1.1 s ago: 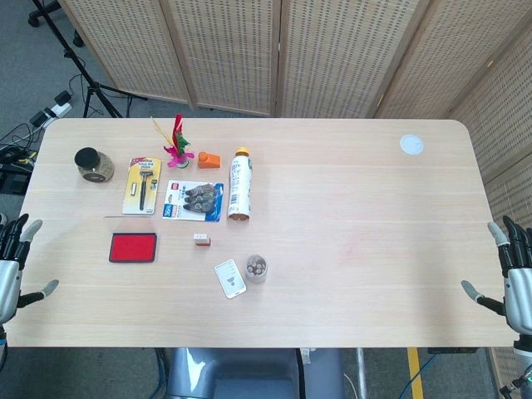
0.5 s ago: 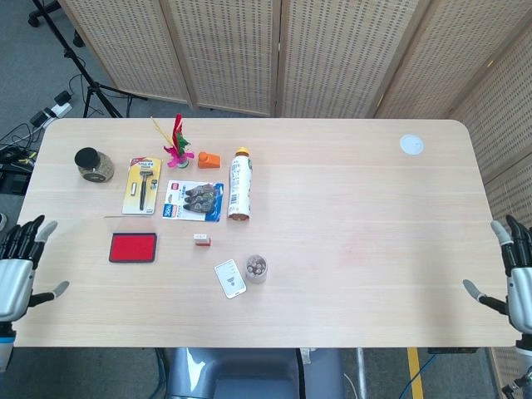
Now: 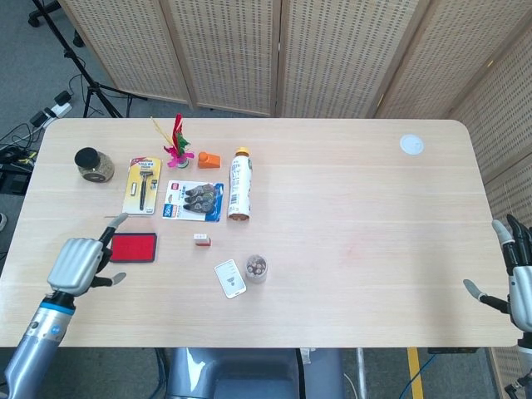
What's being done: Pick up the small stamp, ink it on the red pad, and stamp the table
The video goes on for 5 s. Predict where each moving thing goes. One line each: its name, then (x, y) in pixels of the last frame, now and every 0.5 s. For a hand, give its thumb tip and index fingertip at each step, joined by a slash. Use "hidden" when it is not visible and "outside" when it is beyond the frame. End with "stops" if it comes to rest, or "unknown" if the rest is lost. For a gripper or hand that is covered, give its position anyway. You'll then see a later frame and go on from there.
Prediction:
small white and red stamp: (202, 240) (202, 240) (202, 240) (202, 240) (202, 240) (202, 240) (199, 238) (192, 234) (150, 242) (119, 244) (120, 247)
left robot hand: (125, 274)/(127, 214) (180, 256)/(186, 224) (189, 244)/(194, 223) (194, 242)/(198, 227) (201, 242)/(203, 230) (201, 242)/(203, 233) (197, 240)/(199, 233) (188, 237)/(190, 230) (147, 246)/(149, 238) (116, 248)/(118, 240) (117, 249)/(119, 241)
right robot hand: (464, 280)/(493, 220) (465, 278)/(495, 219) (466, 277)/(497, 217) (469, 277)/(500, 216) (471, 275)/(504, 215) (471, 275)/(504, 215) (471, 275)/(505, 215) (469, 276)/(502, 215) (467, 277)/(498, 216) stops

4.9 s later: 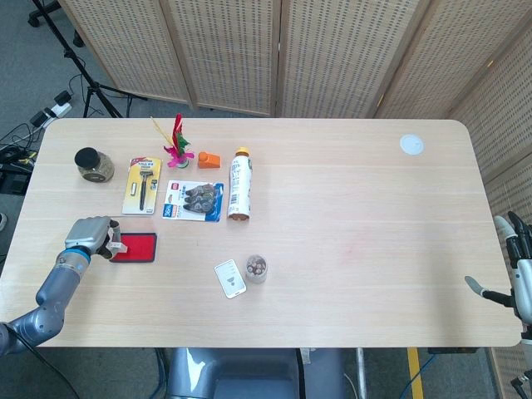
small white and red stamp: (119, 248) (123, 244) (126, 246) (126, 247) (126, 247) (125, 245) (131, 249) (148, 263) (157, 270) stops
left robot hand: (116, 250)/(118, 242) (121, 247)/(123, 239) (124, 249)/(127, 241) (126, 250)/(128, 242) (126, 250)/(129, 242) (125, 249)/(127, 241) (129, 253)/(131, 244) (144, 267)/(148, 258) (150, 271)/(156, 265) (152, 273)/(159, 266) (154, 273)/(160, 266)

